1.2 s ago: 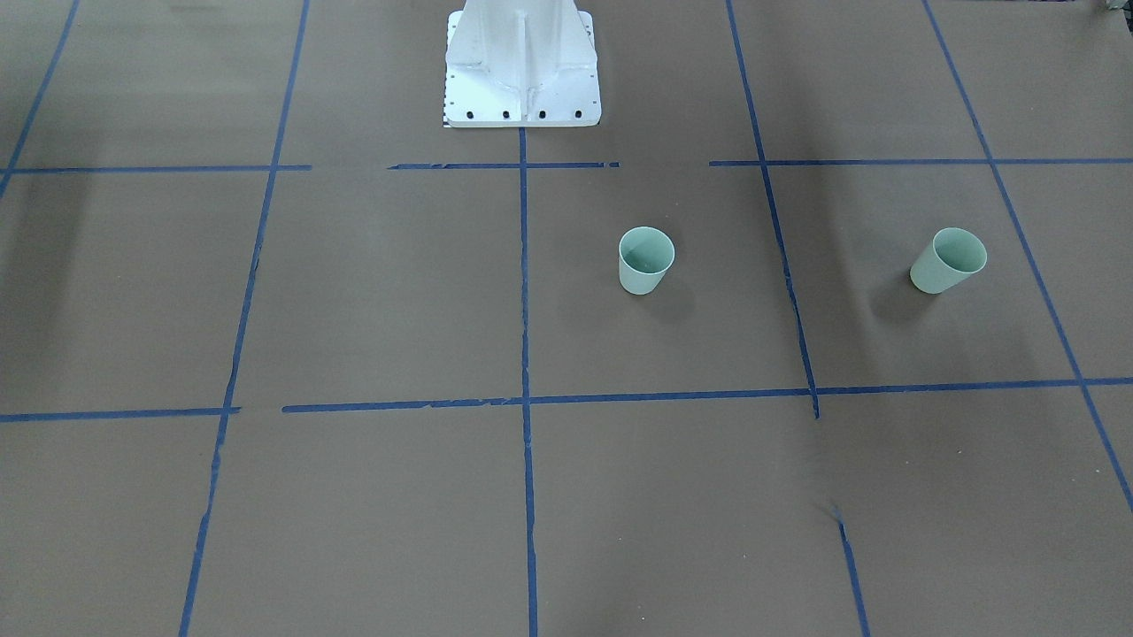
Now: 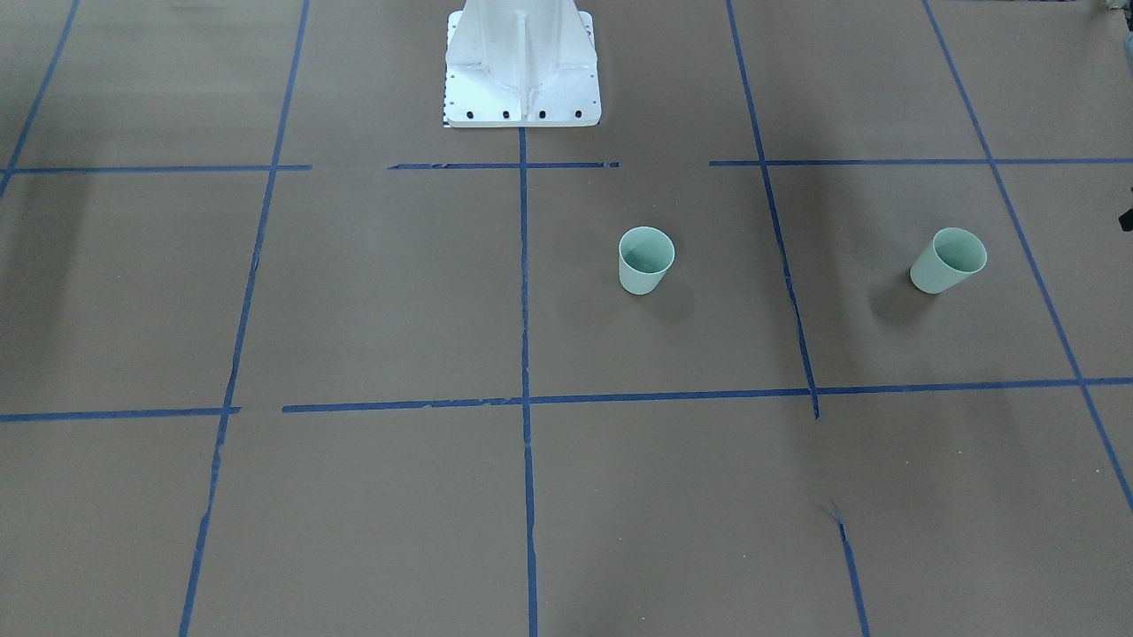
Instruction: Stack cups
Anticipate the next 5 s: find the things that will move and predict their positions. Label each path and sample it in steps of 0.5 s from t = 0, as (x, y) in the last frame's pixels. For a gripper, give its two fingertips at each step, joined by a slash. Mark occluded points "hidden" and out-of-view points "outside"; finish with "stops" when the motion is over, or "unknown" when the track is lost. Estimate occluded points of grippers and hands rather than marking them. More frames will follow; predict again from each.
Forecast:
mint green cup: (949, 260) (949, 260) (949, 260) (947, 259) (940, 257) (838, 248) (732, 239) (697, 245) (662, 251) (648, 253) (648, 253)
robot's left gripper: outside/(1121, 226) (1075, 265)/(1015, 263) (1021, 258)/(965, 255) (993, 254)/(954, 253) (963, 255)/(962, 255) (918, 241)/(916, 241) (756, 231)/(754, 231) (683, 225)/(682, 225) (677, 225)/(672, 227) (707, 213)/(662, 226) (853, 235)/(789, 238)

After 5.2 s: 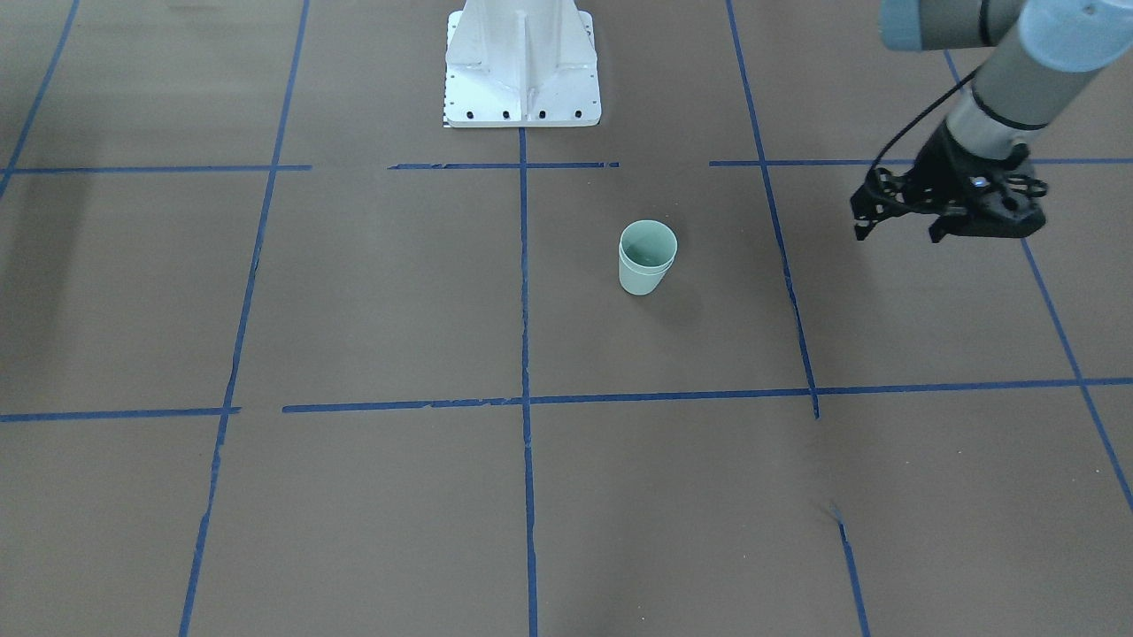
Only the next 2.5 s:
robot's left gripper: (925, 238)/(857, 235) outside/(1083, 201) outside outside stops

